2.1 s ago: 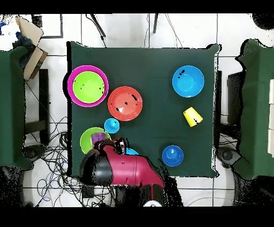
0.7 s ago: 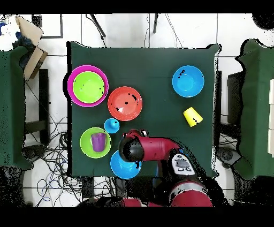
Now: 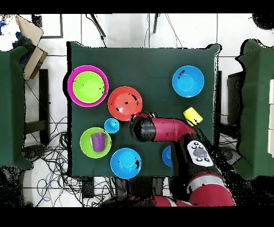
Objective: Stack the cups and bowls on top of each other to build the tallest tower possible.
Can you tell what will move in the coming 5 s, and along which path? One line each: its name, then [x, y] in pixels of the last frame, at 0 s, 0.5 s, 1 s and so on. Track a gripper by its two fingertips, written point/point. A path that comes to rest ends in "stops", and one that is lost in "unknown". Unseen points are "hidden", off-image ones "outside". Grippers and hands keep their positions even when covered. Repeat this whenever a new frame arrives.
red bowl: [125, 103] [125, 103] [125, 103] [126, 103] [124, 105] [122, 102] [121, 100] [121, 100] [124, 98] [128, 94] [131, 90]
gripper: [139, 114]/[148, 113] [137, 103]/[145, 102] [139, 102]/[147, 101] [139, 103]/[146, 102] [133, 101]/[140, 99] [134, 97]/[135, 96] [133, 94]/[135, 94] [133, 93]/[133, 93] [137, 91]/[137, 91] [142, 88]/[142, 88] [147, 84]/[147, 84]

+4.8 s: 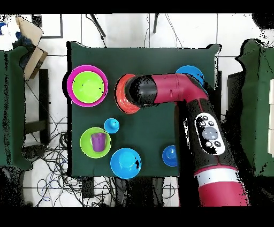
red bowl: [131, 93] [131, 81] [123, 72] [112, 74] [100, 76] [89, 81] [85, 85] [89, 87] stops
gripper: [145, 86]/[145, 86] [148, 75]/[148, 75] [140, 64]/[140, 64] [127, 65]/[127, 65] [115, 68]/[115, 68] [102, 72]/[102, 72] [99, 78]/[99, 78] [99, 84]/[106, 83] [99, 81]/[107, 79] [97, 72]/[105, 69] [91, 62]/[91, 62]

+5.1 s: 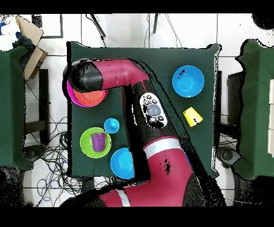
red bowl: [90, 88] [90, 88] [90, 88] [89, 87] [88, 85] [89, 85] [94, 85] [104, 84] [115, 84] [124, 83] [134, 84]
large magenta bowl: [87, 86] [87, 86] [87, 86] [87, 86] [87, 86] [88, 85] [92, 85] [101, 85] [112, 85] [121, 84] [131, 85]
gripper: [89, 63]/[89, 63] [90, 73]/[90, 73] [95, 81]/[95, 81] [95, 88]/[95, 88] [92, 85]/[92, 85] [93, 85]/[93, 85] [98, 86]/[98, 86] [109, 85]/[109, 85] [119, 84]/[119, 84] [128, 84]/[128, 84] [140, 85]/[140, 85]

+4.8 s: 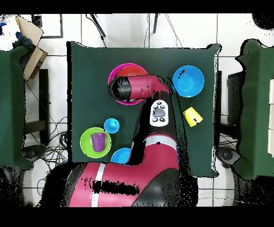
gripper: [137, 84]/[137, 84] [141, 87]/[141, 87] [136, 87]/[136, 87] [129, 76]/[129, 76] [122, 78]/[122, 78] [116, 89]/[116, 89] [111, 100]/[111, 100] [108, 108]/[117, 105] [119, 114]/[127, 110] [119, 117]/[126, 113] [118, 118]/[125, 114]

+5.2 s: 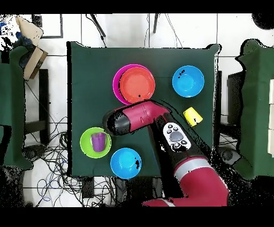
gripper: [118, 116]/[125, 112] [118, 115]/[125, 111] [118, 115]/[125, 111] [119, 113]/[126, 109] [120, 109]/[127, 105] [117, 110]/[124, 105] [113, 112]/[120, 108] [113, 117]/[120, 112] [113, 118]/[120, 113] stops

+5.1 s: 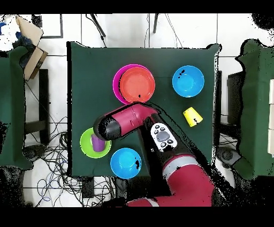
small light blue cup: hidden hidden hidden hidden [117, 123] [121, 116] [120, 109] [120, 101] [125, 98] [130, 98] [131, 99]
gripper: [112, 120]/[118, 115] [113, 121]/[120, 117] [112, 125]/[118, 120] [118, 123]/[118, 123] [123, 116]/[123, 116] [130, 109]/[130, 109] [127, 101]/[127, 101] [126, 95]/[126, 95] [132, 92]/[132, 92] [137, 92]/[137, 92] [137, 95]/[137, 95]

